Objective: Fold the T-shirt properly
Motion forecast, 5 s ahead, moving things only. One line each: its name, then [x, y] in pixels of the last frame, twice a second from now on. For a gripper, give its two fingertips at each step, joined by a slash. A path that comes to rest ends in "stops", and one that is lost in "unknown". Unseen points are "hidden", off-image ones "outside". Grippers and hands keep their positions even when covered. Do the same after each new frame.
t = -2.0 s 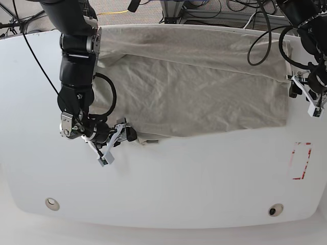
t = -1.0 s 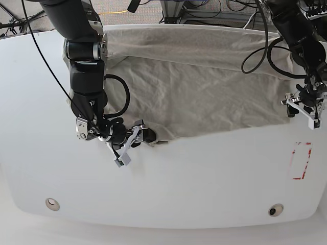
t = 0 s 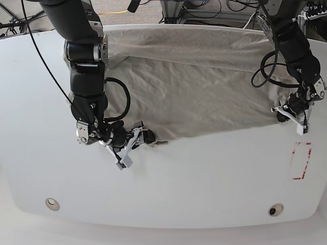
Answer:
beige T-shirt: [176, 81] [176, 81] [176, 81] [176, 81] [173, 85] [171, 87] [171, 79] [171, 75] stops
robot's left gripper: [282, 122]/[281, 122] [282, 122]/[281, 122] [282, 122]/[281, 122] [282, 122]/[281, 122] [279, 127]/[278, 127] [283, 129]/[282, 129] [282, 117]/[281, 117] [280, 105]/[279, 104] stops
robot's right gripper: [152, 142]/[139, 145] [154, 145]/[148, 146] [155, 139]/[142, 144] [150, 140]/[147, 141] [139, 153]/[138, 154] [133, 136]/[132, 137] [133, 109]/[132, 109] [115, 104]/[98, 111] [94, 135]/[76, 139] [88, 125]/[71, 128] [85, 116]/[84, 116]

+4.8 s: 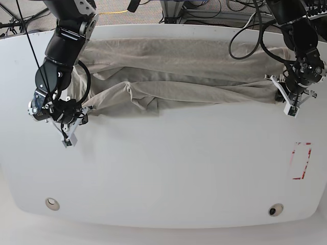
beige T-shirt: [173, 75] [171, 73] [171, 71] [173, 71] [173, 71] [174, 71] [174, 71] [173, 71] [172, 70] [172, 68] [170, 64]
robot's left gripper: [279, 104]/[278, 104] [279, 104]/[278, 104] [279, 104]/[278, 103] [282, 112]/[281, 111] [282, 110]/[280, 110] [281, 109]/[280, 108] [281, 109]/[280, 108] [281, 109]/[280, 108] [284, 117]/[283, 116] [287, 100]/[285, 99] [285, 86]/[284, 85]
robot's right gripper: [85, 122]/[83, 122] [70, 113]/[69, 113] [67, 99]/[63, 99] [76, 98]/[63, 100] [106, 103]/[86, 110] [110, 100]/[93, 108] [102, 106]/[102, 106] [94, 107]/[94, 107] [82, 84]/[81, 84] [73, 77]/[73, 77] [76, 66]/[75, 66]

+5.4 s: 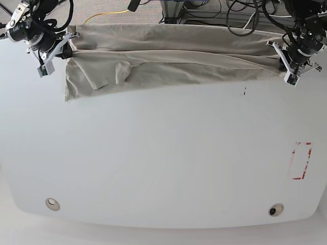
beige T-shirt: [169, 57] [169, 57] [169, 57] [167, 59] [162, 75] [159, 85] [159, 85] [159, 85] [157, 86] [146, 88] [133, 88]
robot's left gripper: [284, 75]/[282, 74] [293, 72]/[278, 65] [289, 84]/[273, 77] [287, 68]/[272, 63] [278, 93]/[263, 87] [295, 97]/[279, 95] [284, 82]/[271, 82] [272, 89]/[260, 88] [265, 91]/[262, 91] [214, 98]/[212, 96] [173, 106]/[171, 104]
robot's right gripper: [69, 58]/[69, 58] [73, 56]/[56, 59] [87, 71]/[70, 76] [87, 59]/[84, 60] [77, 86]/[74, 87] [73, 89]/[70, 89] stops

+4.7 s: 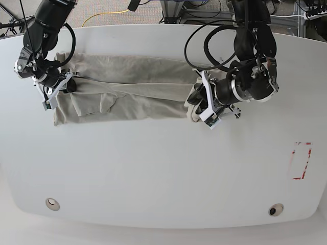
beige T-shirt: [139, 89] [133, 88] [132, 88] [131, 88] [129, 87] [128, 87] [126, 88] [123, 90] [120, 92] [116, 98] [118, 105]
robot's left gripper: [193, 107]/[191, 104] [169, 106]/[167, 104] [163, 111]/[151, 95] [190, 123]/[176, 109] [202, 101]/[193, 94] [204, 100]/[195, 94] [204, 100]/[195, 94] [204, 100]/[195, 94] [203, 101]/[194, 95] [174, 109]/[166, 106] [152, 109]/[144, 105]
robot's right gripper: [73, 89]/[70, 89] [73, 89]/[70, 89] [73, 89]/[70, 90] [73, 89]/[70, 90] [75, 103]/[57, 107] [51, 109]/[35, 104] [61, 92]/[48, 85] [76, 93]/[65, 88] [65, 91]/[64, 91] [68, 112]/[67, 113] [112, 112]/[111, 113]

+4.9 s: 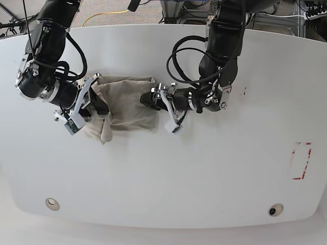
beige T-shirt: [117, 105] [124, 104] [122, 105] [121, 105] [122, 105] [123, 105] [125, 106] [128, 107] [129, 108] [127, 109] [134, 110]
robot's left gripper: [153, 110]/[145, 106] [152, 107]/[144, 103] [151, 110]/[143, 105] [211, 131]/[204, 127] [232, 115]/[224, 112] [229, 109]/[221, 105] [228, 112]/[220, 107] [217, 108]/[209, 103] [156, 95]/[150, 83] [135, 83]/[130, 72] [172, 113]/[166, 103]
robot's right gripper: [104, 113]/[103, 115] [123, 119]/[117, 123] [140, 112]/[114, 129] [113, 93]/[99, 102] [120, 93]/[113, 97] [144, 120]/[138, 124] [154, 136]/[148, 141] [122, 120]/[115, 125] [92, 137]/[85, 140] [97, 133]/[91, 134] [94, 110]/[88, 113]

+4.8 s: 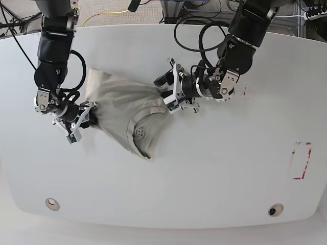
beige T-shirt: [127, 109] [144, 110] [161, 111] [164, 111] [170, 114] [217, 123] [299, 105] [318, 98] [323, 95] stops
robot's left gripper: [161, 99]/[155, 89] [187, 130]/[181, 121] [210, 148]/[203, 138] [186, 145]/[170, 131] [170, 126]/[151, 115] [223, 131]/[204, 126] [309, 114]/[292, 112] outside/[318, 105] [299, 143]/[281, 136] [262, 100]/[242, 94] [252, 24]/[233, 17]
robot's right gripper: [95, 123]/[89, 125] [108, 90]/[102, 93] [145, 87]/[139, 91] [103, 93]/[96, 97] [85, 95]/[77, 98] [81, 96]/[74, 98] [80, 96]/[73, 99] [82, 100]/[75, 103] [83, 116]/[75, 118] [73, 82]/[65, 83] [78, 23]/[71, 23]

